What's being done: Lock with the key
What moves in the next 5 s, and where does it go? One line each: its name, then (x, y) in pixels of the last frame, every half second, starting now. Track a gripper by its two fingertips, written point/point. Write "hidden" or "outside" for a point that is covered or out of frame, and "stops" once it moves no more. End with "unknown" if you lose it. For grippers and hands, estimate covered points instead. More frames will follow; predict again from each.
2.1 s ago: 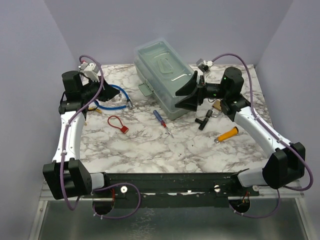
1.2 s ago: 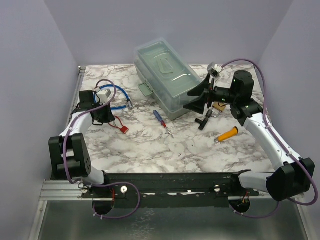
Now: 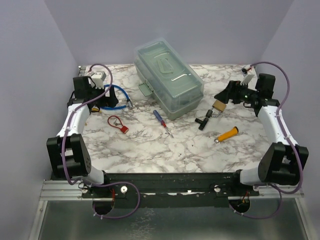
brass padlock: (218, 107) (218, 107) (218, 107) (218, 107) (226, 107) (227, 92) (214, 85) (203, 88) (196, 94) (191, 97) (185, 100)
robot's left gripper: (103, 100)/(118, 101) (107, 89)/(122, 91) (108, 87)/(123, 90) (108, 88)/(123, 91) (108, 87)/(123, 90) (120, 79)/(134, 89) (178, 88)/(178, 109) (198, 96)/(189, 107) (194, 99)/(194, 99) (197, 98)/(196, 99) (182, 83)/(183, 84)
robot's right gripper: (215, 96)/(225, 95) (223, 96)/(236, 102) (214, 98)/(228, 105) (215, 103)/(229, 110) (222, 104)/(232, 109) (229, 80)/(238, 88) (214, 74)/(222, 83) (198, 78)/(205, 88) (192, 86)/(198, 96) (195, 74)/(205, 84) (202, 73)/(214, 65)

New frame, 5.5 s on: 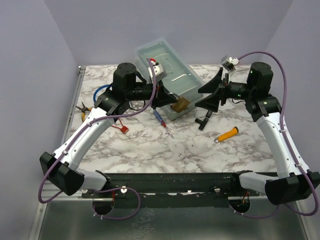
brass padlock: (178, 103) (182, 103) (182, 102) (180, 103) (179, 106) (179, 106) (178, 110) (178, 110) (177, 108) (174, 109) (173, 108)
robot's left gripper: (176, 99)/(176, 99) (180, 100)/(180, 100) (181, 99)/(181, 99) (168, 93)/(170, 100) (167, 99)/(169, 104) (169, 105)/(169, 105) (173, 111)/(173, 111) (173, 111)/(173, 112) (174, 109)/(174, 110) (166, 106)/(166, 106) (162, 103)/(164, 110)
robot's right gripper: (196, 103)/(198, 90) (187, 116)/(185, 100) (181, 111)/(180, 107) (181, 112)/(180, 109) (180, 114)/(180, 112) (180, 115)/(180, 112) (179, 120)/(179, 117) (178, 119)/(178, 116) (177, 117)/(177, 114) (175, 117)/(175, 114) (174, 116)/(173, 113)

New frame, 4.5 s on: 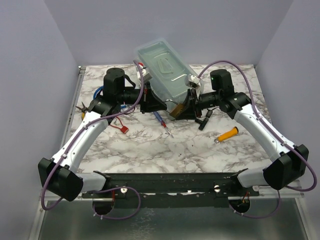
brass padlock: (174, 109) (173, 108) (171, 110) (169, 111) (167, 113) (167, 113) (167, 112) (158, 105) (137, 101) (125, 121) (120, 139)
brass padlock's key: hidden hidden hidden (178, 118) (177, 121) (177, 121) (176, 120) (175, 123) (174, 126) (170, 127) (165, 127)
robot's left gripper: (166, 106)/(167, 106) (162, 103)/(164, 110) (166, 104)/(168, 110) (164, 109)/(164, 110) (163, 111)/(163, 112) (163, 111)/(163, 112) (162, 110)/(162, 111) (156, 108)/(156, 108) (130, 96)/(131, 96) (124, 122)/(125, 122) (119, 135)/(119, 135)
robot's right gripper: (175, 117)/(175, 114) (174, 116)/(173, 113) (172, 119)/(171, 115) (175, 120)/(173, 110) (178, 120)/(176, 113) (177, 120)/(176, 117) (177, 121)/(176, 119) (176, 120)/(176, 120) (178, 128)/(178, 128) (173, 126)/(173, 126) (168, 128)/(168, 128)

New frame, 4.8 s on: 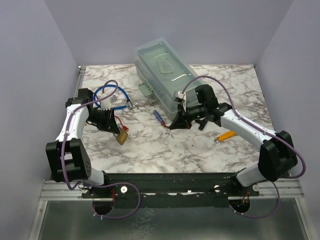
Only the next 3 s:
brass padlock: (120, 136) (120, 144) (121, 147) stops
brass padlock's key: (166, 127) (164, 128) (160, 128) (147, 125) (130, 132) (118, 137) hidden
robot's left gripper: (119, 132)/(120, 132) (120, 141)/(120, 141) (117, 144)/(120, 145) (106, 132)/(118, 134) (86, 109)/(100, 106) stops
robot's right gripper: (170, 127)/(170, 127) (167, 129)/(167, 128) (164, 129)/(164, 128) (151, 126)/(151, 125) (127, 130)/(127, 129) (120, 140)/(120, 140) (115, 146)/(116, 137)

